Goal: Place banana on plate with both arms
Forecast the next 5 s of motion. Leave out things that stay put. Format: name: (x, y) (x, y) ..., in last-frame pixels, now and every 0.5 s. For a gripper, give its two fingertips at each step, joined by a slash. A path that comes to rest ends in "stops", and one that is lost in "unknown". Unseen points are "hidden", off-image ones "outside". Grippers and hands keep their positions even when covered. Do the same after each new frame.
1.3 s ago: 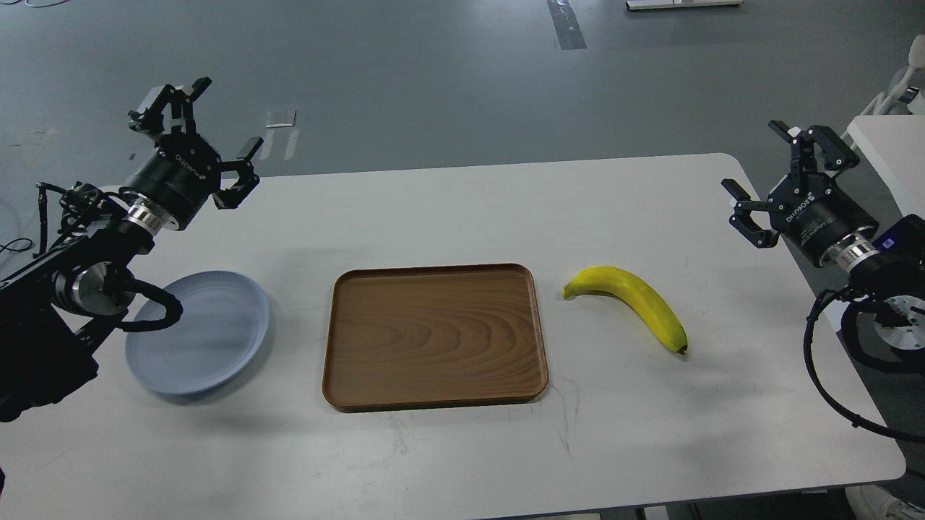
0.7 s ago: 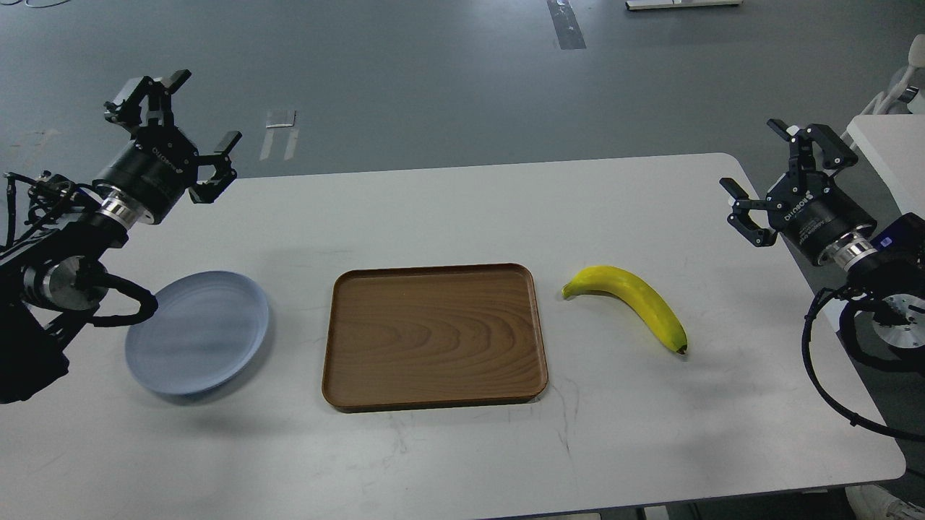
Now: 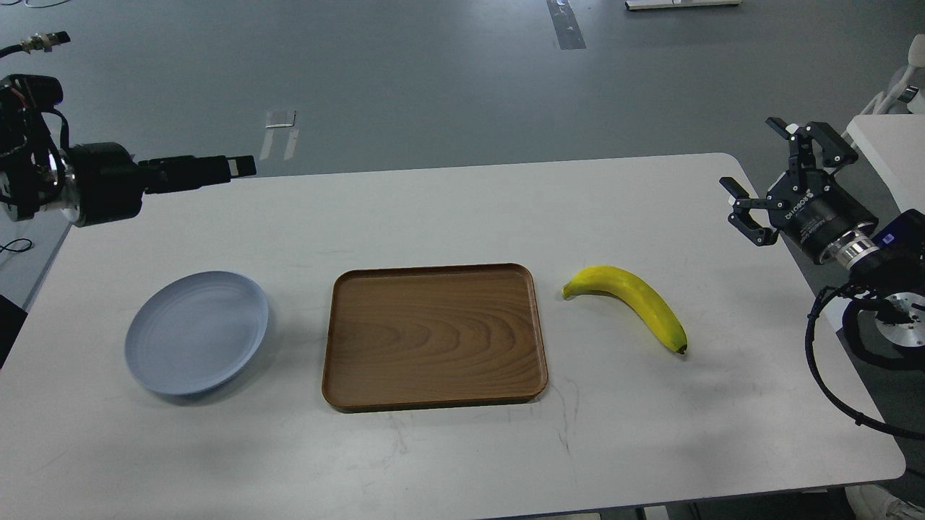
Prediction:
light blue plate: (198, 332) (198, 332) (198, 332) (198, 332) (215, 301) (238, 259) (278, 219) (382, 264) (473, 313) (467, 325) (464, 329)
robot's left gripper: (248, 162)/(209, 168) (159, 305)/(107, 294) (138, 325)/(89, 323) (141, 338)/(102, 338) (134, 336)/(130, 336) (134, 318)/(134, 318) (213, 208)/(213, 208) (384, 238)/(384, 238) (422, 270)/(422, 270) (420, 288)/(405, 280) (423, 189)/(384, 204)
robot's right gripper: (777, 123)/(731, 177) (781, 121)/(734, 176) (782, 126)/(736, 181) (782, 126)/(736, 181) (785, 127)/(739, 182) (788, 126)/(742, 181) (795, 124)/(748, 179) (843, 125)/(795, 181) (861, 132)/(812, 189) stops

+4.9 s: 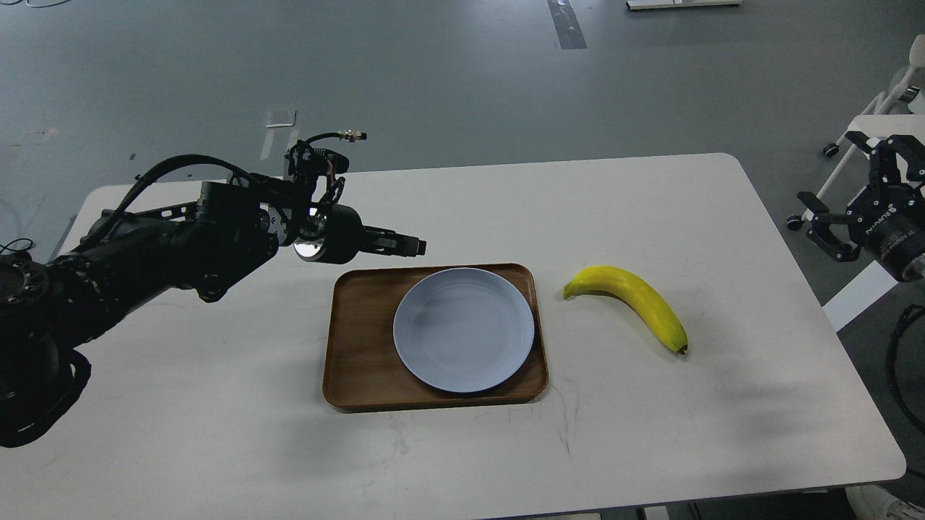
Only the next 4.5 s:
yellow banana: (632, 300) (632, 300) (632, 300) (632, 300) (632, 300) (611, 300) (548, 300) (485, 300) (458, 321) (460, 338)
robot's left gripper: (427, 232)/(385, 231) (257, 94)/(267, 150) (171, 102)/(212, 154) (167, 96)/(209, 149) (164, 95)/(205, 148) (150, 91)/(193, 145) (152, 89)/(195, 143) stops
robot's right gripper: (859, 136)/(811, 192) (830, 152)/(791, 208) (719, 194)/(742, 227) (622, 276)/(664, 261) (643, 310)/(671, 295) (653, 306)/(653, 306) (573, 235)/(573, 235) (489, 307)/(496, 301) (466, 317)/(504, 295) (547, 93)/(572, 128)

